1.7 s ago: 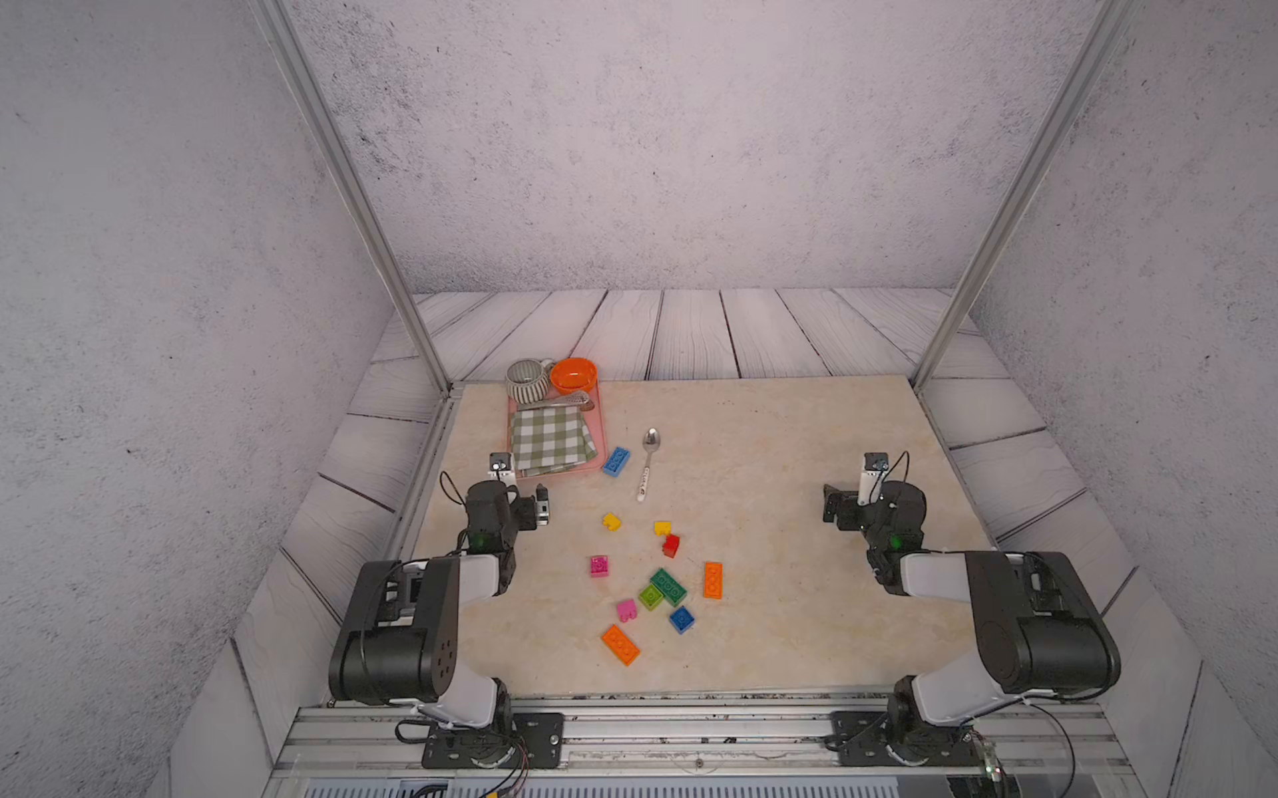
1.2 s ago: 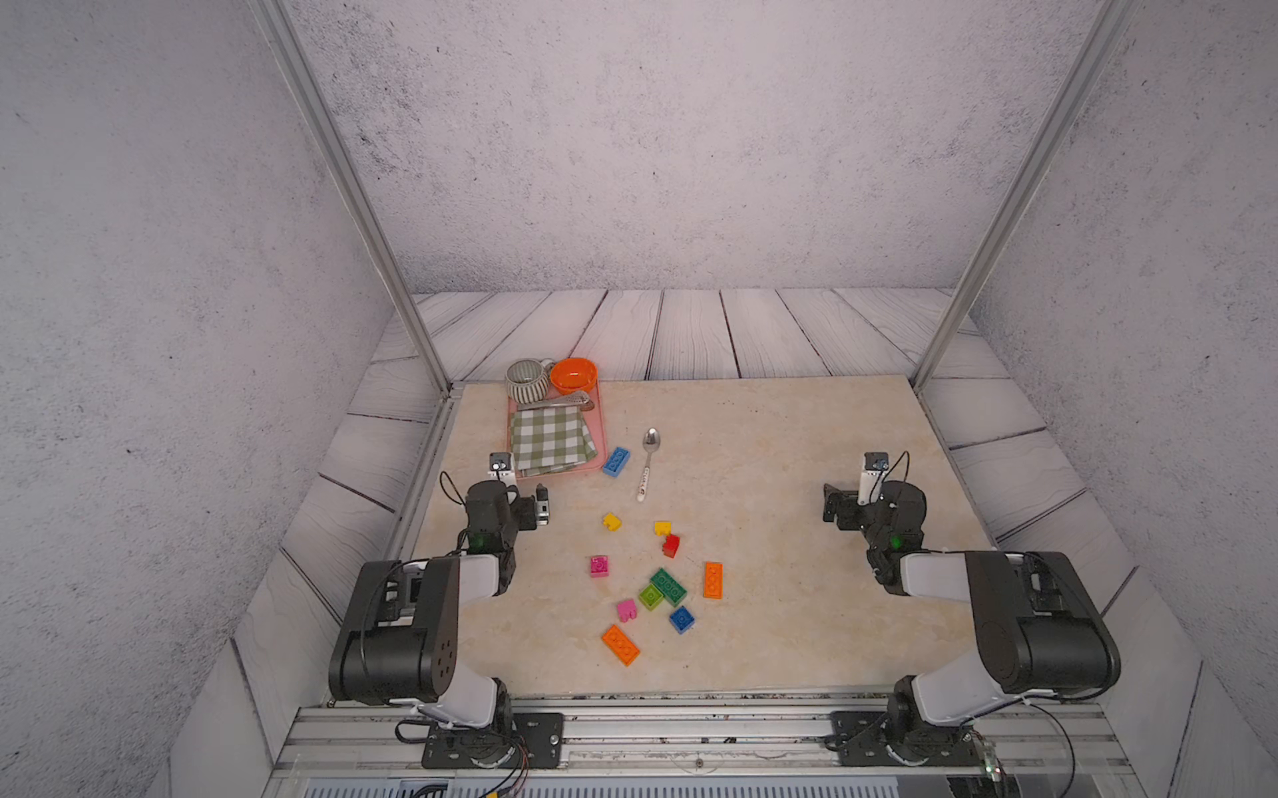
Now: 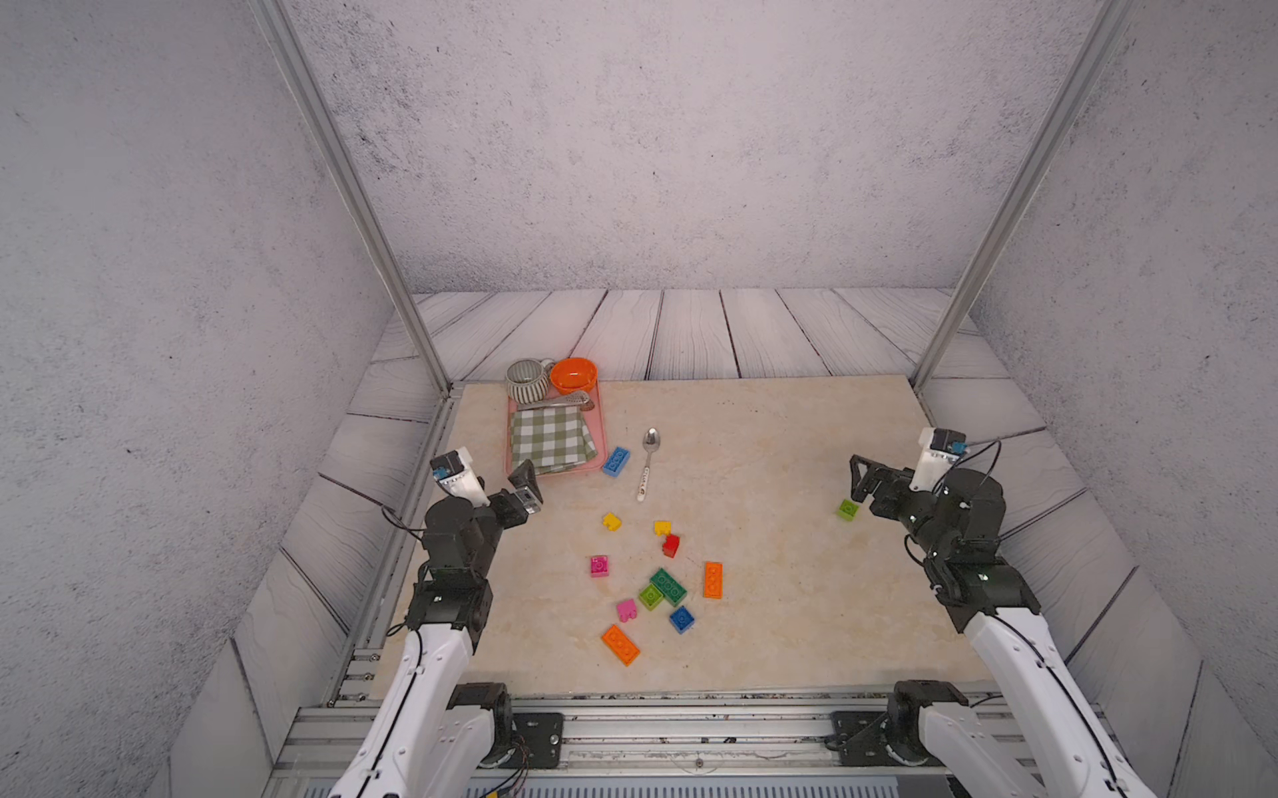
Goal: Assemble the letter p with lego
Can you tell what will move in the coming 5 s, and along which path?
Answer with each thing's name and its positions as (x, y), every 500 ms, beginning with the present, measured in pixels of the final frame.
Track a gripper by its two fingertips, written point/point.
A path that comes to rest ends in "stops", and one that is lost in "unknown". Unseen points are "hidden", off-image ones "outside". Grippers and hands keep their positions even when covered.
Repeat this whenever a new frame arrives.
red square brick: (671, 545) (671, 545) (671, 545) (671, 545) hidden hidden hidden hidden hidden (699, 517) (699, 517)
robot's left gripper: (482, 479)/(529, 463) (521, 520)/(555, 497) (541, 524)/(570, 498) (541, 525)/(570, 498) (542, 524)/(571, 498) (542, 524)/(571, 497) (543, 523)/(571, 497) (542, 522)/(571, 496) (543, 522)/(572, 496) (556, 523)/(591, 499) (565, 559)/(608, 546)
robot's right gripper: (857, 458)/(905, 473) (812, 500)/(849, 517) (725, 508)/(759, 503) (673, 539)/(698, 518) (662, 551)/(680, 530) (666, 548)/(678, 534) (677, 522)/(689, 511) (688, 511)/(702, 503) (697, 529)/(716, 518) (698, 525)/(728, 510) (704, 517)/(746, 504)

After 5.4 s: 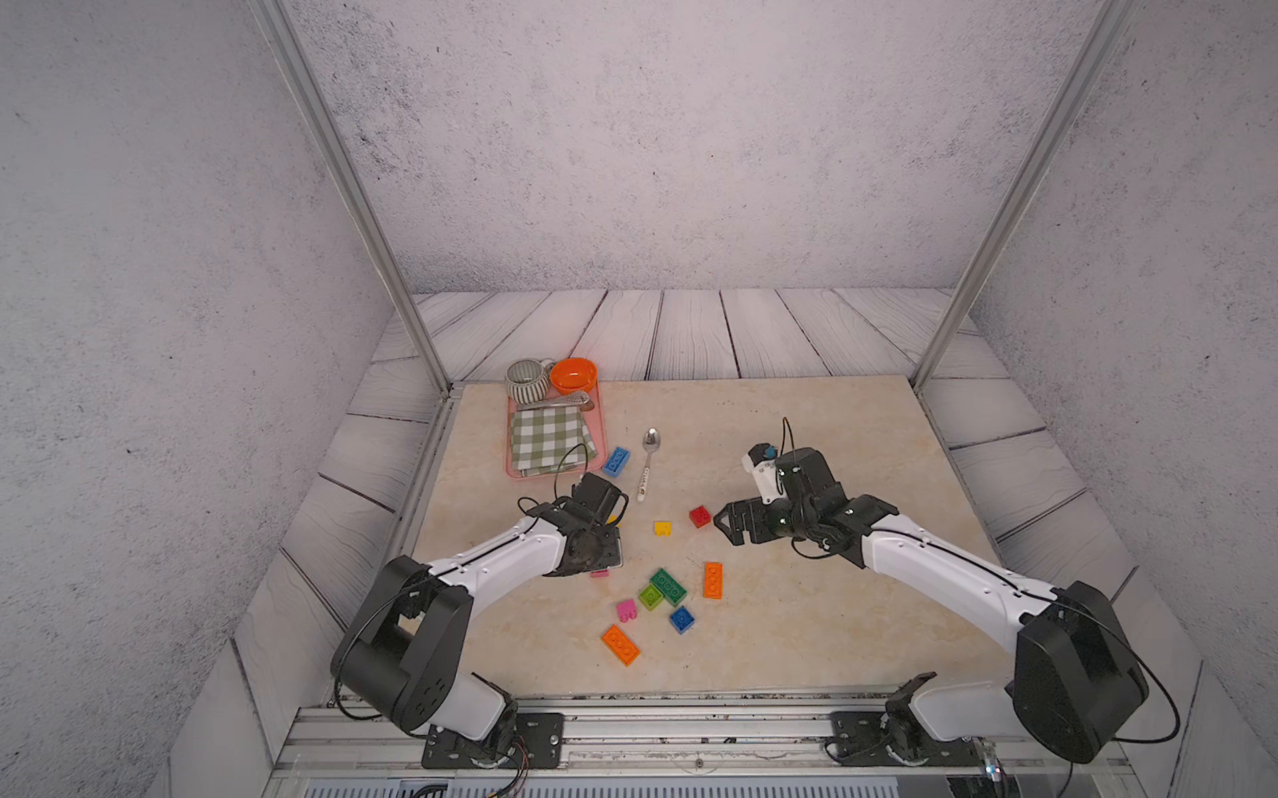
magenta square brick: (599, 567) (600, 565) (638, 547) (674, 529) (685, 523) (691, 521) (689, 519) (693, 489) hidden (701, 511) (701, 513)
robot's left gripper: (582, 559)/(614, 554) (592, 561)/(609, 559) (638, 543)/(651, 536) (677, 528)/(680, 515) (687, 523)/(688, 509) (689, 521)/(690, 507) (689, 522)/(689, 507) (604, 503)/(629, 478) (557, 542)/(595, 523) stops
robot's right gripper: (716, 520)/(758, 511) (716, 517)/(756, 510) (714, 525)/(749, 511) (707, 528)/(727, 506) (693, 536)/(707, 509) (685, 536)/(695, 512) (686, 527)/(691, 515) (687, 493)/(700, 487) (709, 510)/(723, 504) (696, 517)/(710, 510) (697, 516)/(710, 507)

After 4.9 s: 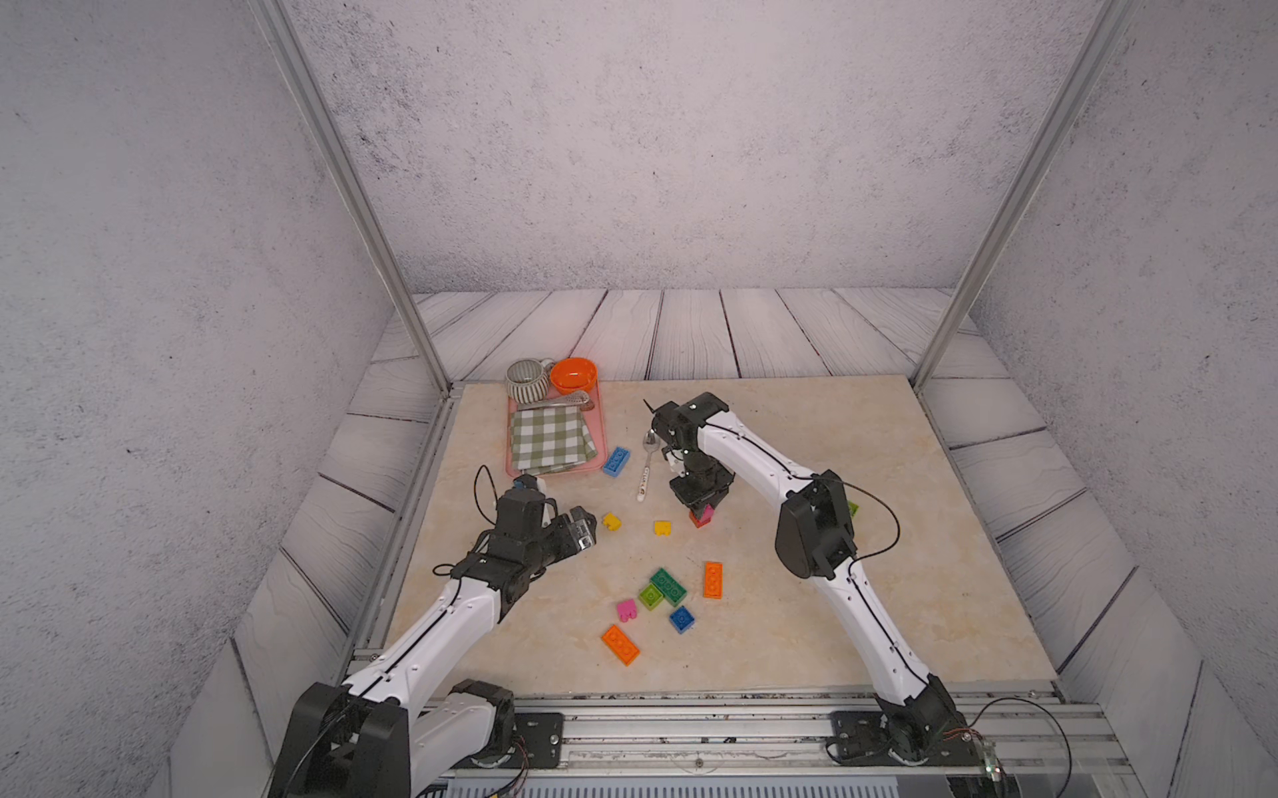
red square brick: (701, 517) (701, 517) (701, 517) (701, 517) (701, 530) (698, 545) stops
magenta square brick: (701, 513) (701, 513) (701, 513) (701, 513) (701, 524) (698, 539) stops
robot's left gripper: (555, 537)/(594, 520) (556, 538)/(595, 521) (556, 537)/(595, 520) (556, 537)/(595, 520) (557, 537)/(596, 521) (558, 536)/(597, 520) (591, 536)/(633, 526) (624, 575)/(663, 562) (649, 572)/(686, 558) (644, 589)/(682, 570) (664, 577)/(695, 559)
robot's right gripper: (697, 516)/(711, 508) (697, 516)/(709, 508) (696, 518)/(709, 509) (696, 518)/(708, 509) (698, 533)/(709, 522) (686, 560)/(705, 535) (702, 529)/(735, 507) (727, 532)/(762, 523) stops

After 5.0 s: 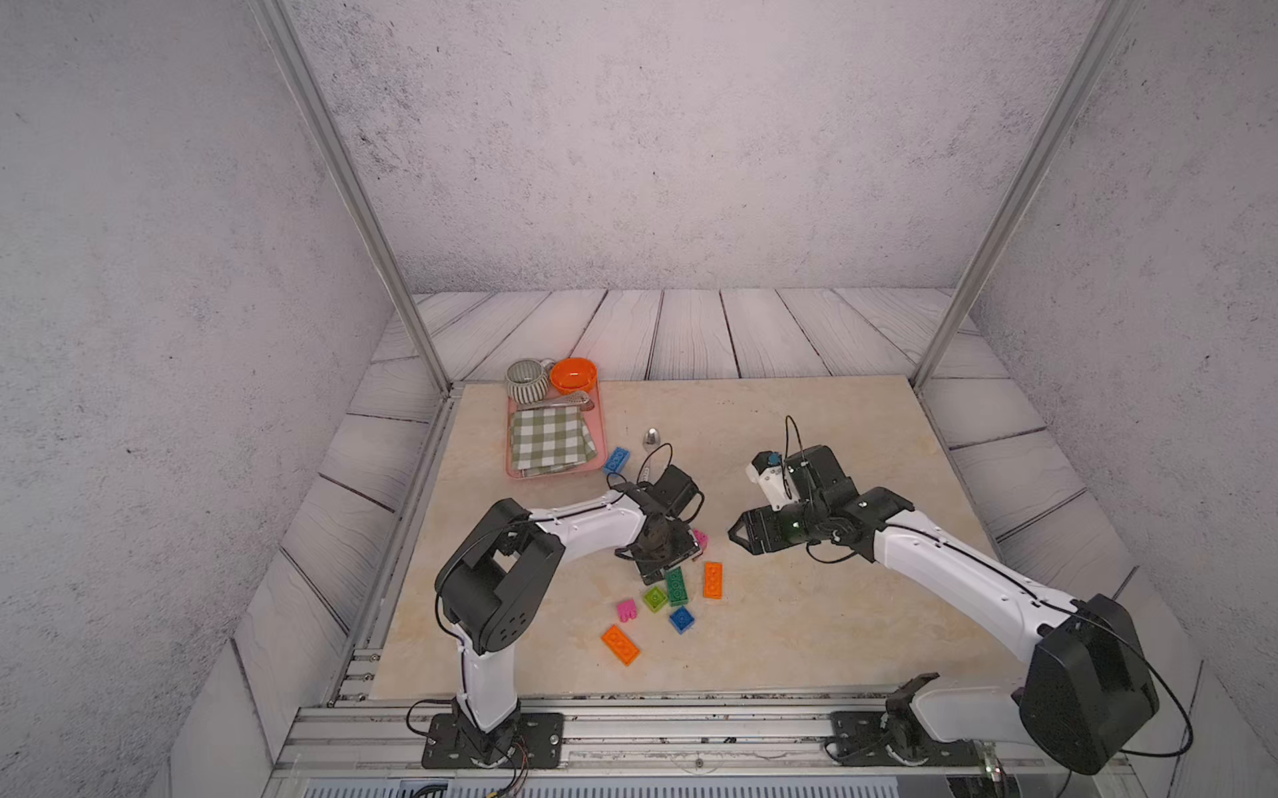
long dark green brick: (677, 587) (677, 587) (675, 585) (673, 536) (683, 506) (688, 497) (693, 502) (698, 507) (705, 519) (692, 520) (689, 523)
robot's left gripper: (664, 577)/(695, 559) (660, 582)/(692, 572) (664, 577)/(681, 574) (665, 516)/(680, 512) (679, 474)/(683, 470) (682, 470)/(682, 469) (682, 470)/(682, 469) (660, 476)/(671, 468) (562, 524)/(598, 500) (545, 534)/(583, 508) (544, 533)/(582, 508)
robot's right gripper: (731, 534)/(761, 526) (732, 532)/(760, 525) (735, 531)/(768, 524) (728, 522)/(760, 512) (714, 511)/(722, 507) (707, 493)/(705, 493) (688, 505)/(686, 504) (687, 505)/(691, 501) (707, 533)/(720, 525) (693, 533)/(705, 521) (692, 538)/(702, 525)

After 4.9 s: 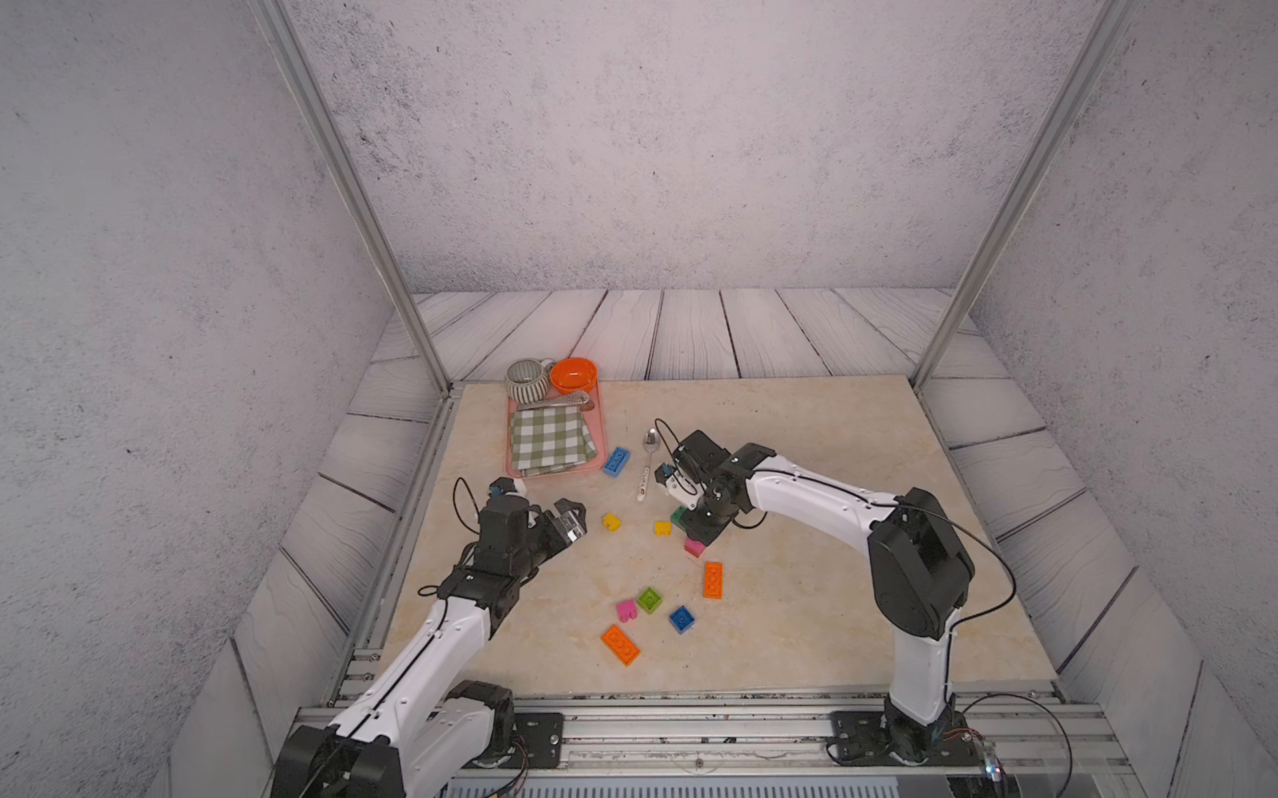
robot's right gripper: (691, 536)/(702, 523) (691, 542)/(702, 529) (691, 543)/(702, 530) (689, 543)/(699, 531) (689, 547)/(700, 535) (688, 542)/(699, 530) (696, 543)/(706, 530) (696, 542)/(706, 530) (698, 551)/(708, 539) (698, 563)/(709, 548) (705, 567)/(727, 540)

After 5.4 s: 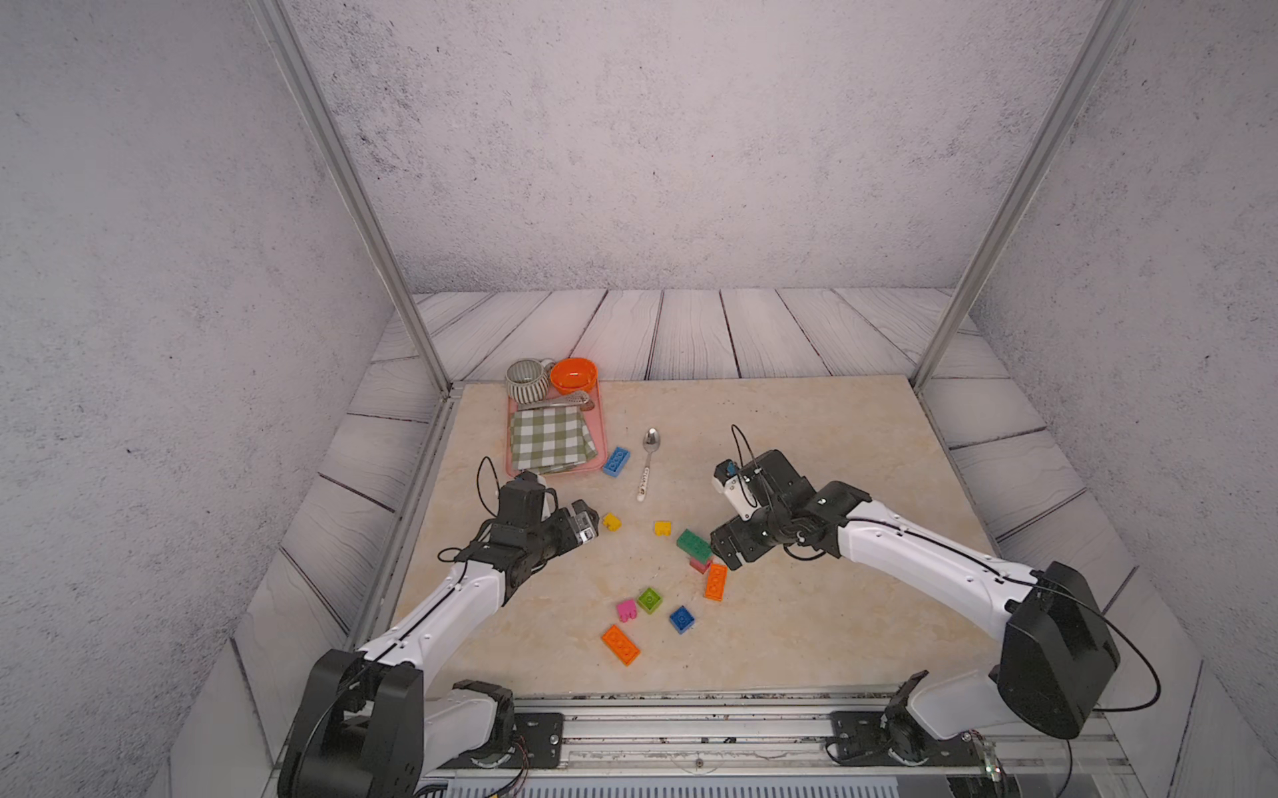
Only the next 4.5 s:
pink square brick: (627, 608) (627, 608) (627, 608) (627, 608) (626, 610) (627, 600) (646, 560) (667, 534) stops
robot's left gripper: (556, 537)/(597, 516) (569, 538)/(608, 520) (594, 580)/(636, 574) (602, 603)/(640, 597) (613, 608)/(639, 602) (615, 607)/(633, 602) (638, 552)/(649, 537) (664, 538)/(670, 520) stops
robot's right gripper: (713, 548)/(753, 520) (713, 539)/(757, 519) (719, 546)/(759, 531) (720, 548)/(756, 535) (723, 549)/(754, 536) (721, 551)/(755, 536) (717, 537)/(751, 525) (695, 529)/(720, 529) (668, 531)/(690, 528) (661, 535)/(679, 532)

